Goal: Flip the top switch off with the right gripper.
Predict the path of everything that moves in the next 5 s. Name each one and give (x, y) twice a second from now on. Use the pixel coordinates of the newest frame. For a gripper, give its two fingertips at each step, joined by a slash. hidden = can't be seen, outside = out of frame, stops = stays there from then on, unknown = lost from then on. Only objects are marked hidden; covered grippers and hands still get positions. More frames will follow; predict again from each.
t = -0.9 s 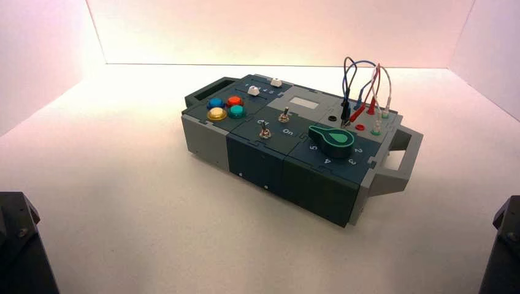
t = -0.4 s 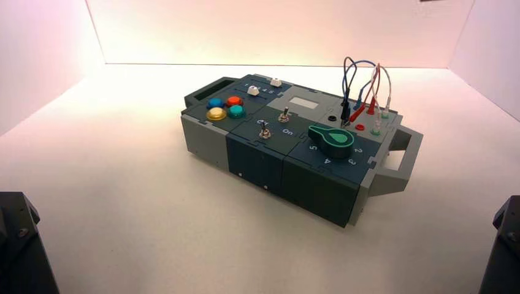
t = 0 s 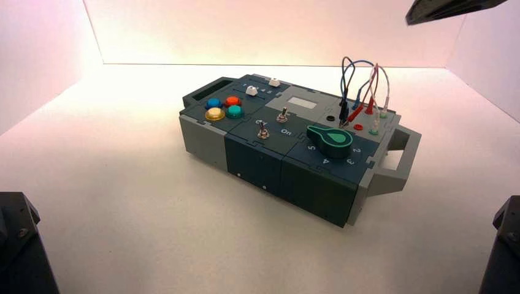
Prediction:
robot's left gripper: outside (175, 2)/(175, 2) (207, 21)/(207, 21) (203, 28)/(204, 28) (210, 42)/(210, 42) (214, 69)/(214, 69) (209, 82)/(209, 82) (209, 84)/(209, 84) (220, 99)/(220, 99) stops
robot's right gripper: (427, 17)/(427, 17) (412, 31)/(413, 31) (393, 61)/(393, 61) (336, 90)/(336, 90) (331, 98)/(331, 98) (333, 91)/(333, 91) (332, 84)/(332, 84) (327, 85)/(327, 85) (327, 103)/(327, 103) (320, 121)/(321, 121) (302, 110)/(302, 110)

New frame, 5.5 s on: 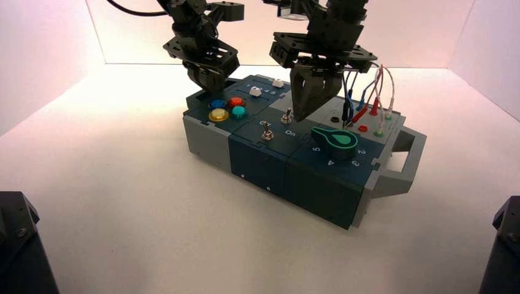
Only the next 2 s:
robot's right gripper: (295, 117)/(296, 117) (290, 118)/(291, 118) (285, 113)/(286, 113) (294, 101)/(294, 101) (320, 96)/(320, 96)

